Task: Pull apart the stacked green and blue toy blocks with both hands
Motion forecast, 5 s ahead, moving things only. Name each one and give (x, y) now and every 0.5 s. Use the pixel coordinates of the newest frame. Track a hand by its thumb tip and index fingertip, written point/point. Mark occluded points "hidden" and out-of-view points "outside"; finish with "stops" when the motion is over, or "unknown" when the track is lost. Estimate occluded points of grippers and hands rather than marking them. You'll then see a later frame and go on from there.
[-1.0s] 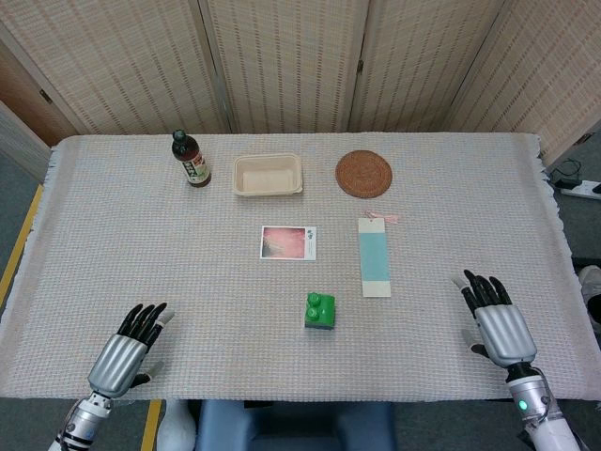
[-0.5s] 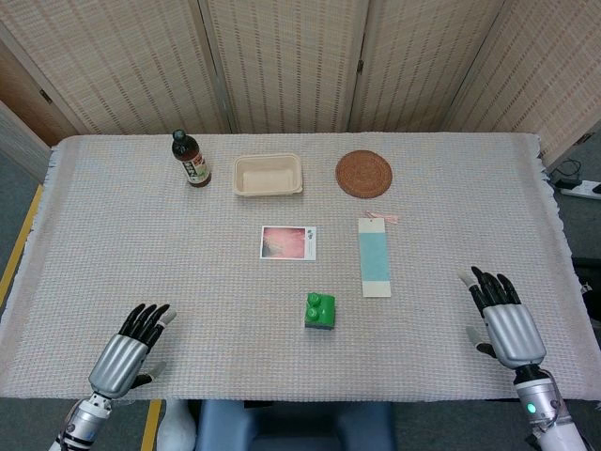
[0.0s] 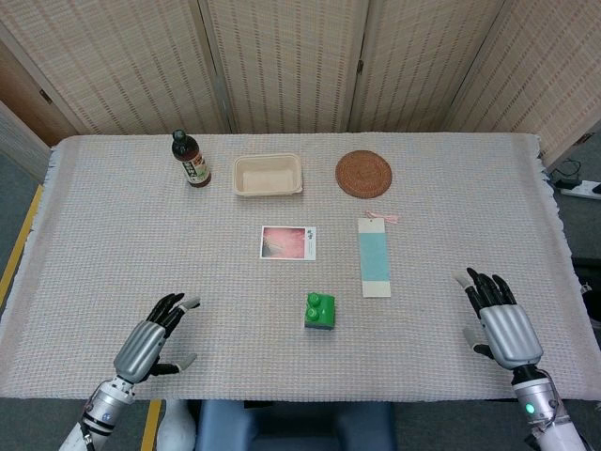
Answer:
green toy block: (320, 310) (320, 310) (320, 310) (320, 310) (320, 310) (320, 310) (320, 312) (316, 307) (307, 308) (288, 289) (278, 283)
blue toy block: (319, 314) (319, 314) (319, 314) (319, 314) (319, 314) (319, 314) (320, 315) (317, 309) (311, 311) (294, 292) (286, 286)
left robot hand: (195, 355)/(199, 299) (236, 334)/(236, 277) (266, 322)/(262, 267) (289, 323)/(285, 268) (305, 325)/(305, 273) (315, 325)/(315, 277) (319, 329)/(320, 288) (317, 323)/(316, 289) (309, 325)/(306, 289) (290, 306)/(286, 270) (281, 300)/(277, 263)
right robot hand: (464, 329)/(454, 273) (464, 329)/(453, 274) (467, 327)/(457, 272) (470, 325)/(462, 270) (473, 326)/(465, 271) (477, 325)/(472, 269) (478, 324)/(472, 269) (476, 324)/(470, 269) (437, 328)/(423, 274) (379, 324)/(365, 273) (334, 311)/(322, 262)

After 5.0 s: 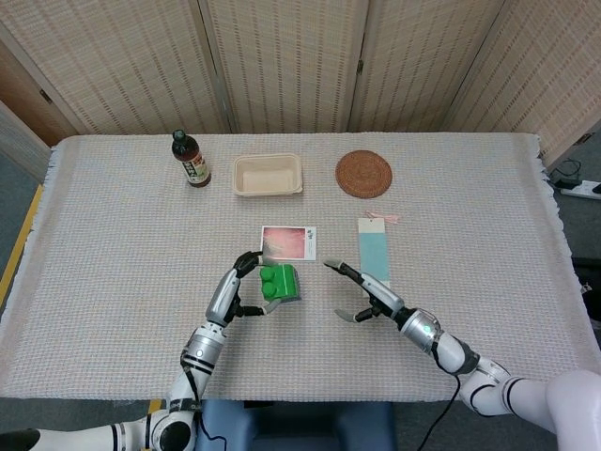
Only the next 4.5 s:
green toy block: (278, 283) (283, 284) (286, 287) (286, 287) (286, 285) (280, 279) (255, 282) (238, 298) (238, 307) (242, 310)
blue toy block: (285, 286) (290, 288) (292, 291) (292, 293) (293, 289) (300, 289) (345, 277) (381, 284) (392, 293) (365, 298)
left robot hand: (281, 300)/(277, 263) (285, 302)/(283, 265) (288, 304)/(286, 267) (288, 305)/(286, 268) (288, 303)/(286, 266) (282, 296)/(279, 259) (257, 299)/(254, 264) (240, 314)/(238, 281) (240, 323)/(238, 290) (240, 324)/(236, 279)
right robot hand: (335, 311)/(324, 262) (311, 307)/(300, 259) (300, 306)/(288, 262) (299, 308)/(292, 270) (299, 304)/(293, 267) (308, 304)/(299, 270) (353, 293)/(340, 260) (390, 300)/(376, 268) (401, 308)/(385, 277) (406, 308)/(391, 268)

